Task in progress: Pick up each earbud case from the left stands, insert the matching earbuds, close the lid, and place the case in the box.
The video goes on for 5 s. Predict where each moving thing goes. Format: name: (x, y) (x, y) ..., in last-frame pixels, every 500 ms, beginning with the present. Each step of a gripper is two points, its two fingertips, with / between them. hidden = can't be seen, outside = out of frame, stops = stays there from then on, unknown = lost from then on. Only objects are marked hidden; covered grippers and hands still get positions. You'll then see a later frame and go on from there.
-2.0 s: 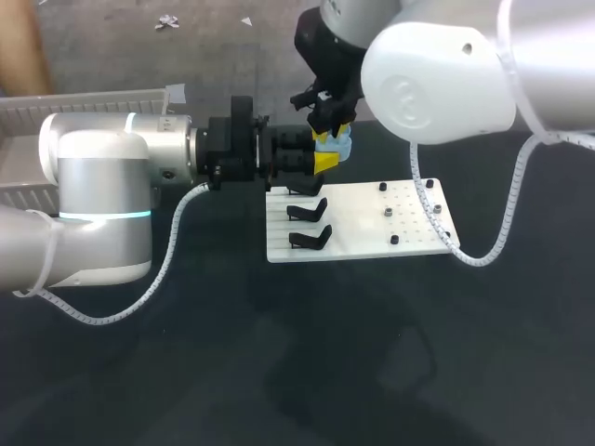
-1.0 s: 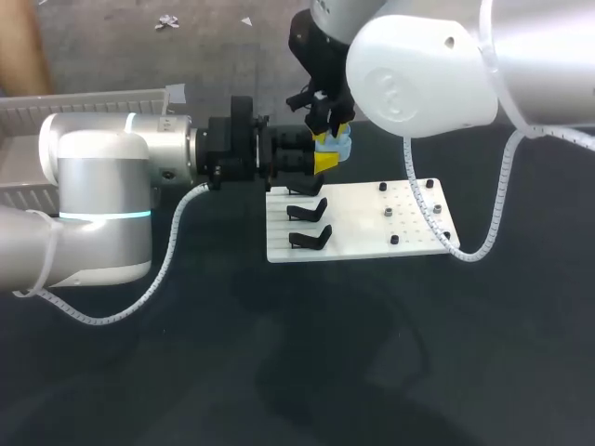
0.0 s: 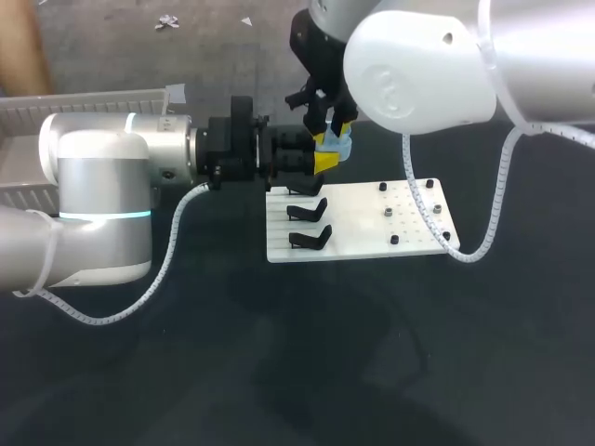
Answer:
light blue earbud case: (333, 143) (333, 143) (333, 143) (333, 143) (333, 143) (333, 143) (333, 143) (333, 145) (309, 137) (249, 111) (192, 96)
robot's left gripper: (336, 145)/(337, 156) (336, 145)/(338, 156) (336, 145)/(338, 156) (336, 145)/(338, 156) (336, 145)/(338, 156) (336, 145)/(338, 156) (336, 145)/(338, 156) (336, 146)/(338, 156) (336, 146)/(338, 156) (286, 111)/(289, 122) (179, 85)/(185, 96)
robot's right gripper: (321, 140)/(336, 134) (320, 126)/(335, 120) (335, 142)/(347, 138) (335, 146)/(343, 143) (334, 127)/(343, 124) (343, 101)/(355, 99) (338, 115)/(350, 113) (337, 123)/(349, 120) (343, 113)/(359, 112) (361, 140)/(416, 150) (349, 153)/(406, 165)

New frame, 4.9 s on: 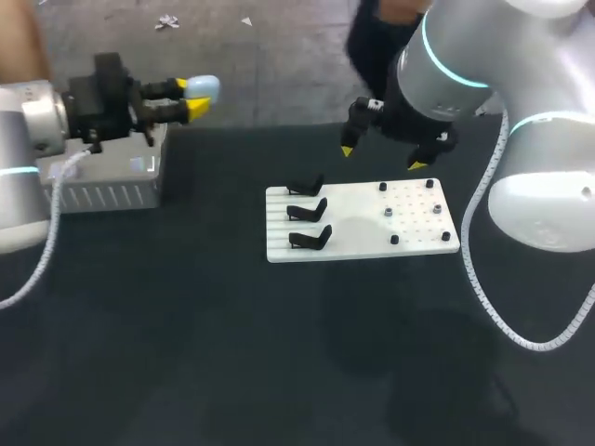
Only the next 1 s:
light blue earbud case: (202, 91) (154, 115) (116, 135)
robot's left gripper: (204, 90)/(208, 101) (118, 109)/(125, 118) (115, 135)/(126, 145)
robot's right gripper: (352, 151)/(410, 164) (337, 149)/(395, 161) (327, 150)/(384, 160)

